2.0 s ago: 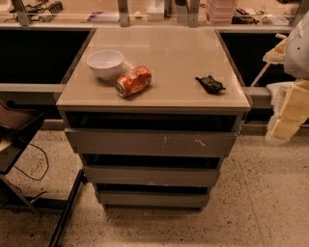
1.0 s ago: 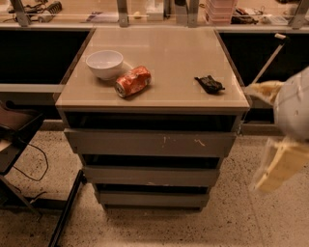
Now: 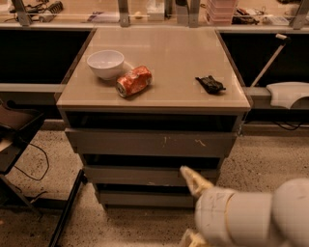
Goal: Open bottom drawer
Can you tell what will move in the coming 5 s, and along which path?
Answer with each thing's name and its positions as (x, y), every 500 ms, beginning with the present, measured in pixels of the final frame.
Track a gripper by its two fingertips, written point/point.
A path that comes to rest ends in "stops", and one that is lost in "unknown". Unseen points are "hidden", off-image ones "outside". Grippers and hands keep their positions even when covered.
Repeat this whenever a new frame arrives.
robot gripper with yellow fingers: (182, 168)/(178, 245) (161, 201)/(157, 245) outside outside (191, 214)/(171, 245) (197, 200)/(172, 245) (196, 198)/(166, 244) (192, 193)/(161, 231) (191, 192)/(159, 227) (187, 190)/(157, 222) (186, 187)/(157, 216)

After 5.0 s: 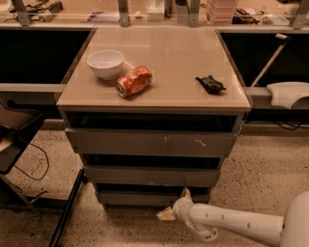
robot gripper with yellow fingers: (186, 187)/(157, 216) (185, 185)/(159, 210) (184, 184)/(160, 205) (182, 184)/(158, 206) (182, 185)/(158, 206) (182, 185)/(159, 207) (177, 190)/(161, 204) (173, 193)/(163, 202) (171, 195)/(163, 203) (171, 196)/(163, 203) (171, 198)/(163, 206)

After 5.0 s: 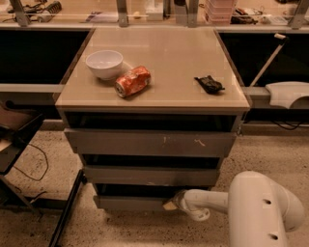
grey cabinet drawer: (152, 197) (152, 198) (152, 199) (152, 200) (152, 200) (152, 201) (152, 202) stops
robot gripper with yellow fingers: (171, 198)/(163, 206) (172, 199)/(164, 207) (173, 199)/(164, 209) (174, 199)/(164, 211) (175, 199)/(164, 212) (175, 200)/(165, 212) (176, 201)/(165, 215) (176, 201)/(165, 215) (177, 202)/(166, 216) stops

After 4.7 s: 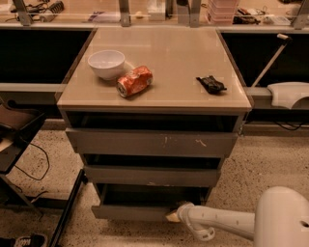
robot gripper with yellow fingers: (177, 203)/(166, 217) (178, 204)/(166, 217) (178, 205)/(167, 218) (178, 206)/(167, 219) (179, 207)/(168, 220) (179, 208)/(168, 221) (179, 209)/(169, 222) (180, 210)/(169, 223) (180, 211)/(169, 224) (180, 212)/(170, 225) (181, 213)/(170, 226)

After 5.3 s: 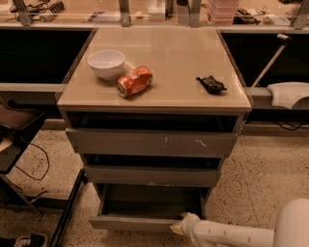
grey cabinet drawer: (152, 209) (152, 210) (152, 210) (152, 211) (152, 211) (152, 212) (152, 213) (152, 214) stops
robot gripper with yellow fingers: (181, 214)/(170, 227) (181, 215)/(171, 228) (182, 217)/(171, 229) (182, 219)/(172, 231) (182, 220)/(172, 232) (182, 221)/(173, 233) (183, 223)/(174, 235) (184, 224)/(175, 236) (184, 226)/(176, 237) (185, 228)/(176, 240) (185, 230)/(177, 241)

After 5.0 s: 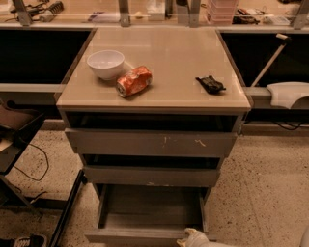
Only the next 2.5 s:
robot gripper with yellow fingers: (185, 230)/(177, 241) (186, 230)/(178, 242) (187, 232)/(179, 243) (187, 232)/(179, 243) (191, 229)/(180, 242) (195, 227)/(182, 242)

